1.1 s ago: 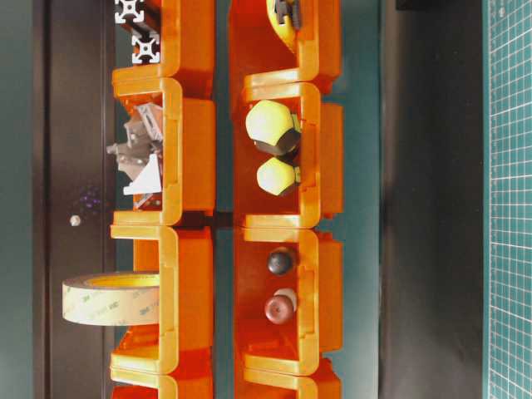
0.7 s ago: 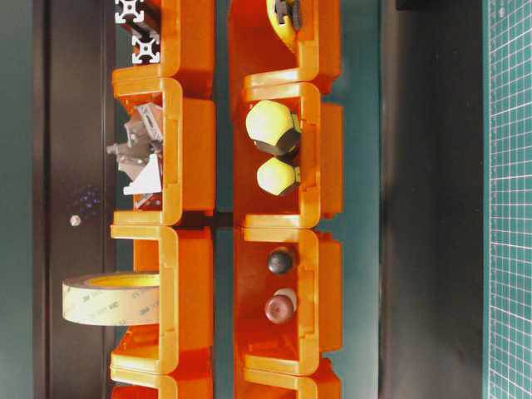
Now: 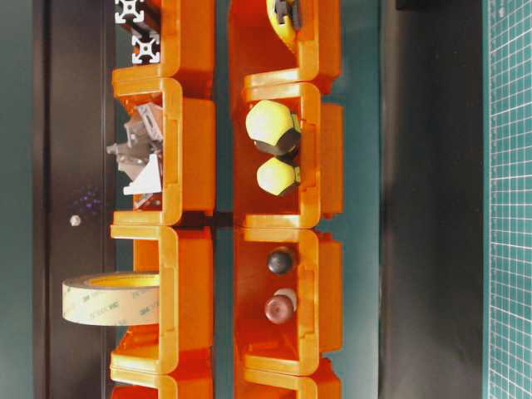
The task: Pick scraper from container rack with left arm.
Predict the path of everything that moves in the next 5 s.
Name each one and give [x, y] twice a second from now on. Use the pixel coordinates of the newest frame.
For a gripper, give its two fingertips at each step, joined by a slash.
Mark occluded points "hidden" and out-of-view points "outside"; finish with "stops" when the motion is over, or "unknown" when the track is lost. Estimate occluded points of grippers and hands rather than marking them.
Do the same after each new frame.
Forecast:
scraper with wooden handle: hidden hidden hidden hidden hidden hidden hidden [212, 395] [259, 333] [335, 235] [386, 181]
black gripper: outside outside outside outside outside outside outside outside outside [268, 222]/[299, 239] [299, 199]/[330, 213]

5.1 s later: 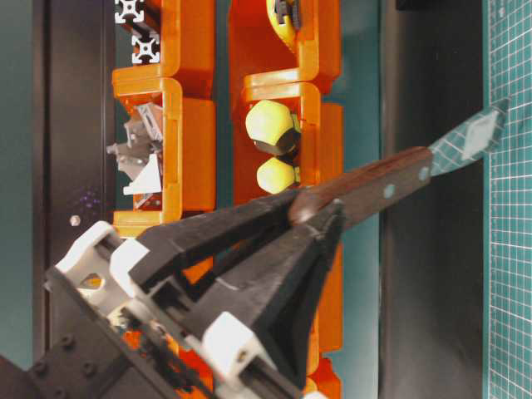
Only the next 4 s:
scraper with wooden handle: [392, 175] [431, 181] [490, 168] [529, 138] [527, 130] stops
black gripper: [308, 192]/[338, 205] [341, 194]/[395, 221] [410, 246]/[483, 290] [472, 304]/[530, 349] outside outside outside outside outside

